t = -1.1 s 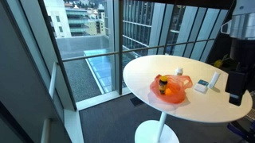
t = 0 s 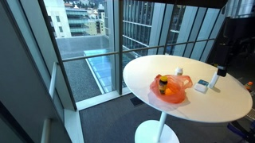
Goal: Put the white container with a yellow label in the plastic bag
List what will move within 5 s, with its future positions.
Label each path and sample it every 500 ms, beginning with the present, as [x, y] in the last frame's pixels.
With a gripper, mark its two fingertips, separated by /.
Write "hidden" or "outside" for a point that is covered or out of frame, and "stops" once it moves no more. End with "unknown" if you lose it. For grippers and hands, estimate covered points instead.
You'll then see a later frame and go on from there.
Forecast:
gripper: [239, 68]/[222, 75] [225, 57]/[207, 61] [212, 54]/[197, 56] [212, 52]/[197, 54] [212, 51]/[197, 53] [207, 51]/[192, 51] [197, 55]/[184, 55] [192, 60]/[180, 61] [189, 64]/[178, 66] [187, 66]/[176, 68] [183, 69]/[178, 70]

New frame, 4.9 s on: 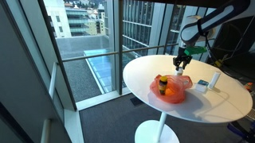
white container with yellow label: [178, 73] [177, 66] [176, 60] [176, 63] [177, 68] [177, 73] [176, 77] [175, 81] stops
gripper: [183, 69]/[177, 70] [182, 65]/[177, 65] [180, 55]/[175, 55] [179, 54]/[174, 55] [182, 62]/[176, 63] [181, 69]/[176, 70] [181, 72]/[175, 74] [180, 75]/[175, 76] [180, 78]/[174, 79] [185, 70]/[174, 73] [199, 61]/[187, 64]

